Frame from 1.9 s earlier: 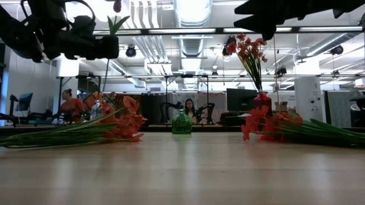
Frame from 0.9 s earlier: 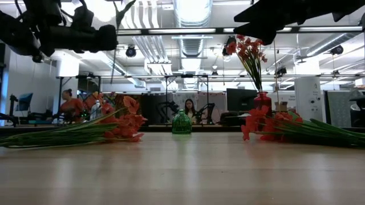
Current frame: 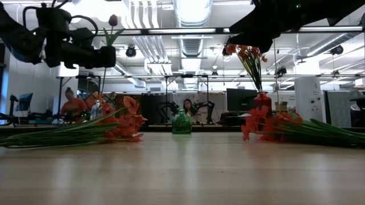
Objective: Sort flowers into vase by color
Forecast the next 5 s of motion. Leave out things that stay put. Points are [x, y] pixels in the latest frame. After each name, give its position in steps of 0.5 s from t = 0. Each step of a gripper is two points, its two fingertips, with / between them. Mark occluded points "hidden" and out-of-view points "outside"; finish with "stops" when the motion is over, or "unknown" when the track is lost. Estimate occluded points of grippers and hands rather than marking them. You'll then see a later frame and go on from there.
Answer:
red tulip: [108, 56] [109, 62] [111, 77] [112, 80] stops
red flower bunch: [297, 129] [297, 129] [297, 129] [297, 129] [297, 129] [297, 129] [297, 129] [297, 129] [295, 129] [288, 115] [279, 82]
robot's left gripper: [107, 62]/[107, 62] [107, 66]/[107, 66] [107, 67]/[110, 67] [104, 69]/[109, 69] [105, 66]/[109, 66] [109, 60]/[113, 59] [97, 61]/[100, 60] [107, 31]/[110, 28] [112, 33]/[114, 32] stops
robot's right gripper: [229, 31]/[229, 41] [229, 31]/[229, 41] [229, 31]/[229, 41] [229, 31]/[229, 41] [231, 43]/[233, 56] [243, 68]/[251, 75] [297, 68]/[309, 76] [296, 112]/[311, 115] [307, 142]/[320, 138] [311, 134]/[312, 134] [284, 83]/[284, 83]

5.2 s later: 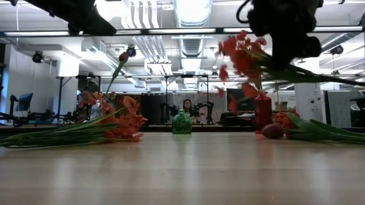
red flower bunch: [275, 68] [214, 22] [184, 9] [180, 27] [180, 41] [181, 51] [181, 54] [181, 55] [181, 58] [181, 69] [181, 72]
robot's left gripper: [113, 34]/[115, 32] [112, 22]/[112, 19] [108, 13]/[107, 8] [107, 15]/[107, 10] [106, 18]/[106, 14] stops
robot's right gripper: [275, 71]/[276, 71] [211, 21]/[211, 21] outside [181, 26]/[181, 26] [179, 42]/[180, 42] [180, 52]/[180, 52] [180, 53]/[180, 53] [180, 55]/[180, 55] [180, 57]/[180, 57] [177, 63]/[184, 63] [177, 64]/[188, 64]

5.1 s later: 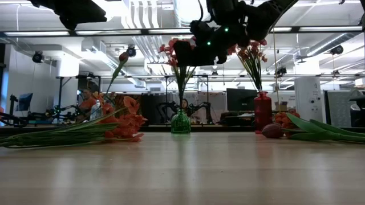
robot's left gripper: [106, 19]/[105, 14] [108, 23]/[108, 19] [106, 47]/[106, 41] [66, 77]/[66, 72] [55, 102]/[57, 99] [43, 115]/[40, 119] [40, 122]/[41, 129] [38, 126]/[36, 134] [37, 128]/[36, 134] [36, 134]/[36, 134] [41, 119]/[41, 119]
robot's right gripper: [178, 64]/[190, 64] [186, 57]/[199, 57] [211, 43]/[221, 46] [247, 24]/[250, 37] [249, 33]/[251, 44] [253, 37]/[255, 48] [244, 20]/[246, 33] [243, 17]/[245, 30] [246, 25]/[247, 37] [249, 29]/[250, 41] [253, 26]/[252, 38]

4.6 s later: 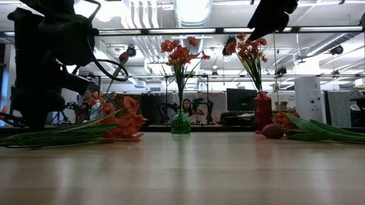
red flower bunch: [88, 128] [88, 128] [88, 128] [88, 128] [89, 128] [93, 123] [92, 88] [86, 36] [99, 4] [131, 3] [147, 3]
orange flower bunch: [81, 131] [81, 131] [81, 131] [81, 131] [82, 131] [85, 131] [88, 132] [91, 132] stops
robot's left gripper: [38, 133]/[38, 134] [47, 110]/[47, 110] [35, 109]/[36, 110] [34, 128]/[35, 134] [37, 139]/[38, 140] [45, 133]/[45, 133] [62, 94]/[62, 94] [83, 32]/[83, 32] outside outside outside
robot's right gripper: [249, 29]/[250, 40] [253, 25]/[252, 38] [252, 27]/[251, 39] [252, 27]/[251, 39] [252, 27]/[251, 39] [253, 30]/[252, 41] [254, 34]/[252, 45] [249, 33]/[247, 44] outside/[208, 12] outside outside

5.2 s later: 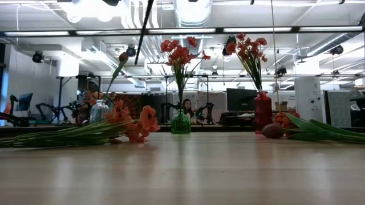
red flower bunch: [151, 3] [151, 3] [154, 3] [178, 9] [199, 22] [203, 32] [200, 39] [199, 46] [199, 50] [199, 52] [199, 54]
robot's left gripper: outside outside outside [132, 13]/[132, 7] [109, 27]/[110, 28] [108, 32]/[109, 34] [110, 36]/[112, 38] [110, 36]/[112, 39] [112, 39]/[112, 42] stops
robot's right gripper: outside outside outside [173, 2]/[174, 3] [189, 29]/[190, 29] [197, 41]/[198, 41] [194, 44]/[195, 44] [195, 50]/[195, 51] [194, 52]/[194, 52] [193, 56]/[194, 56] [194, 59]/[194, 59]

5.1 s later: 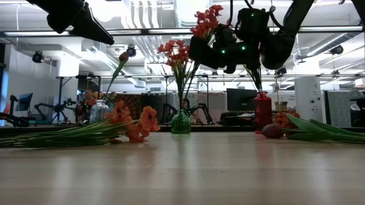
red flower bunch: [199, 54] [200, 55] [199, 56] [198, 58] [198, 58] [200, 60] [192, 59] [189, 59] [189, 59] [190, 59] [194, 57]
robot's right gripper: [194, 59]/[195, 59] [195, 59]/[195, 60] [194, 60]/[195, 60] [194, 62]/[194, 62] [194, 62]/[195, 63] [191, 63]/[197, 65] [181, 72]/[190, 73] [181, 75]/[190, 75] [180, 77]/[192, 78] [184, 76]/[196, 76] [189, 72]/[201, 72]

